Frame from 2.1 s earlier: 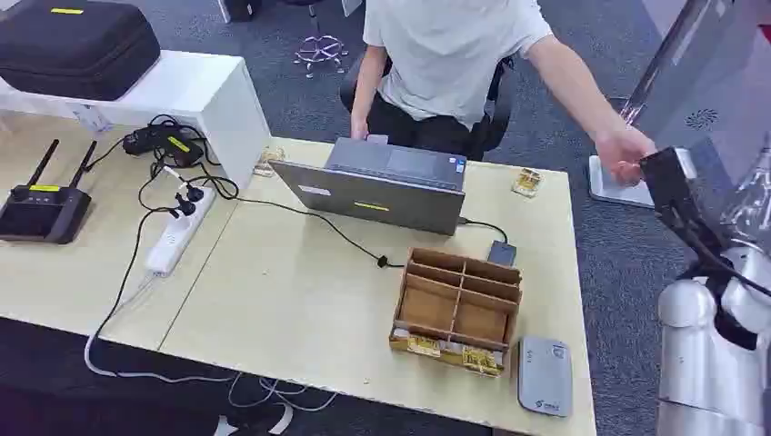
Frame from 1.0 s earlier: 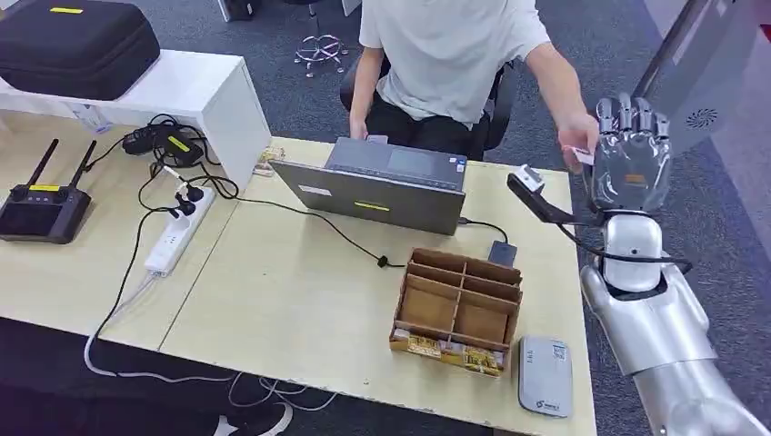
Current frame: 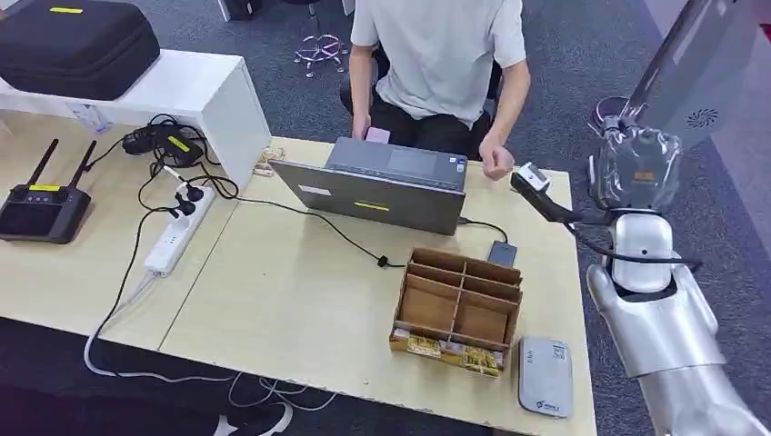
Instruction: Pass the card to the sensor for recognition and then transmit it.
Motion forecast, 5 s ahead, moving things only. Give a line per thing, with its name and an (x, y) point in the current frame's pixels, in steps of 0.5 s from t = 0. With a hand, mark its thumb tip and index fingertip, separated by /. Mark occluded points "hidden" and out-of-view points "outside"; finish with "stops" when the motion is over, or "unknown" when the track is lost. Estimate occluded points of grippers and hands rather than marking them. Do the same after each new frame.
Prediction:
white ID card: (600, 131) (649, 233) (686, 304) (630, 335) (577, 353) (590, 315) (626, 240) (652, 175) (642, 150) (632, 124) (626, 122)
robot hand: (595, 145)/(607, 123) (645, 238)/(661, 232) (681, 309)/(700, 309) (625, 339)/(641, 336) (573, 357)/(585, 348) (586, 319)/(598, 311) (621, 246)/(636, 238) (647, 181)/(666, 171) (633, 151)/(666, 125) (620, 120)/(666, 79) (599, 123)/(681, 36)
human hand on the left: (366, 130)/(360, 141) (364, 125)/(359, 136) (365, 125)/(354, 132) (361, 125)/(352, 130) (356, 125)/(350, 129) stops
human hand on the right: (489, 165)/(496, 176) (481, 178)/(487, 189) (480, 179)/(484, 191) (481, 178)/(484, 190) (481, 178)/(485, 190) (500, 174)/(501, 188) (531, 169)/(526, 186) (562, 161)/(551, 180) (588, 141)/(576, 161) (615, 121)/(602, 142) (593, 182)/(581, 199)

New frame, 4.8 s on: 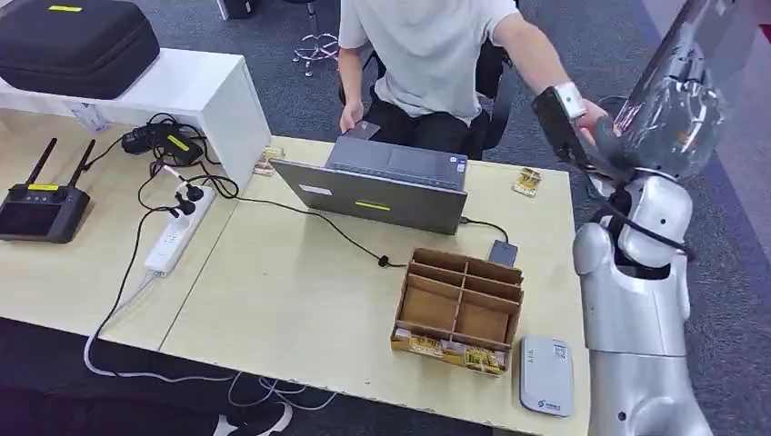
white ID card: (626, 122) hidden hidden hidden hidden (652, 388) hidden hidden (594, 344) (571, 256) (548, 168)
smartphone: (363, 135) (372, 136) (420, 130) (500, 114) hidden hidden hidden hidden hidden hidden (540, 149)
robot hand: (604, 119)/(679, 39) (593, 132)/(683, 38) (592, 166)/(684, 76) (604, 260)/(690, 187) (601, 314)/(669, 247) (596, 363)/(652, 300) (561, 394)/(608, 323) (507, 411)/(542, 333) (454, 419)/(477, 342) (457, 411)/(478, 339) (459, 402)/(479, 336)
human hand on the left: (353, 126)/(345, 133) (363, 127)/(355, 135) (413, 124)/(407, 136) (494, 112)/(492, 124) outside outside outside outside outside outside (543, 124)/(552, 140)
human hand on the right: (611, 124)/(598, 142) (574, 218)/(567, 233) (557, 127)/(568, 138) (506, 108)/(500, 122) (562, 229)/(555, 241) (613, 334)/(615, 345) (614, 353)/(625, 363) (595, 337)/(602, 348) (588, 332)/(585, 346) (567, 250)/(562, 263) (547, 167)/(539, 180)

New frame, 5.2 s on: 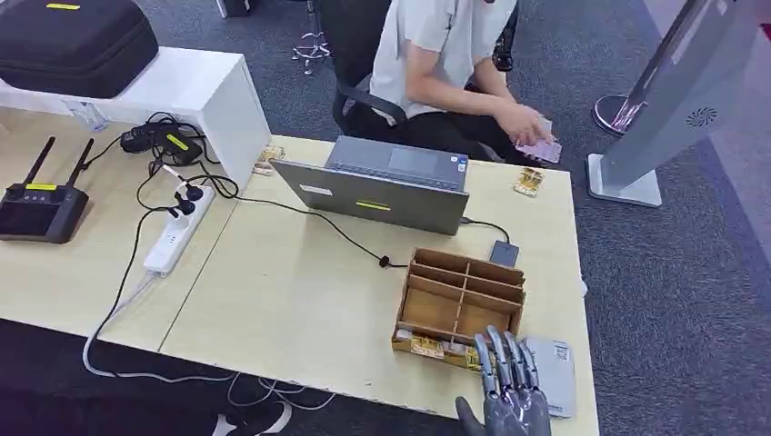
white ID card: (538, 133) (519, 153) (499, 173) (489, 184) stops
yellow snack packet: (482, 360) (482, 360) (482, 360) (482, 360) hidden hidden (530, 249) (626, 104) (626, 78) hidden (533, 179)
brown desk organizer: (458, 311) (458, 311) (458, 311) (459, 315) (462, 323) (467, 317) (472, 306) stops
smartphone: (540, 149) (498, 140) (455, 130) (430, 122) (428, 117) (410, 115) (386, 123) (384, 128) (381, 127) (382, 129) (386, 130)
robot hand: (460, 399)/(479, 335) (463, 393)/(481, 334) (465, 388)/(482, 333) (468, 380)/(481, 341) (474, 368)/(481, 355) (489, 337)/(496, 324) (525, 248)/(540, 229) (612, 102)/(640, 81) (601, 86)/(634, 55) (614, 112)/(666, 67) (665, 139)/(726, 84)
human hand on the left: (543, 124)/(552, 140) (511, 144)/(523, 157) (478, 165)/(495, 174) (464, 160)/(480, 169) (459, 125)/(467, 136) (392, 120)/(393, 131) (372, 120)/(372, 133) (370, 126)/(370, 137) (366, 126)/(367, 137) (367, 126)/(369, 137) (376, 126)/(374, 137)
human hand on the right: (538, 134)/(530, 147) (497, 128)/(487, 139) (456, 123)/(444, 131) (433, 117)/(419, 125) (436, 113)/(418, 123) (435, 114)/(414, 131) (457, 121)/(451, 139) (565, 147)/(567, 170) (615, 96)/(607, 114) (578, 136)/(577, 142) (531, 177)/(545, 184)

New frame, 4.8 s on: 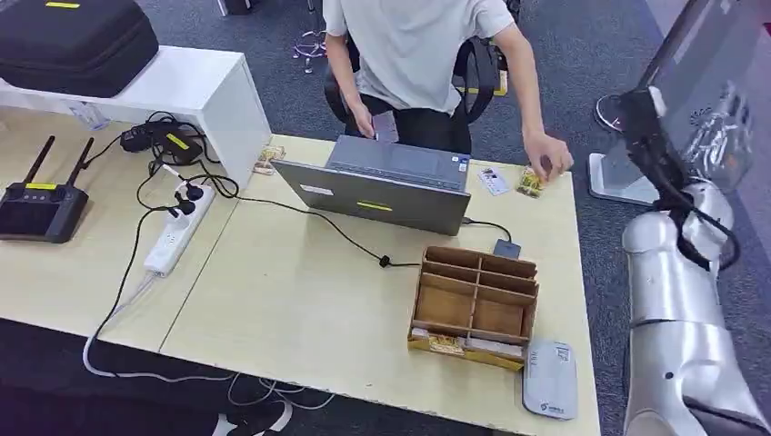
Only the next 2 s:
human hand on the right: (538, 176)/(551, 178) (519, 178)/(536, 191) (494, 129)/(506, 143) (486, 99)/(495, 113) (496, 96)/(505, 112)

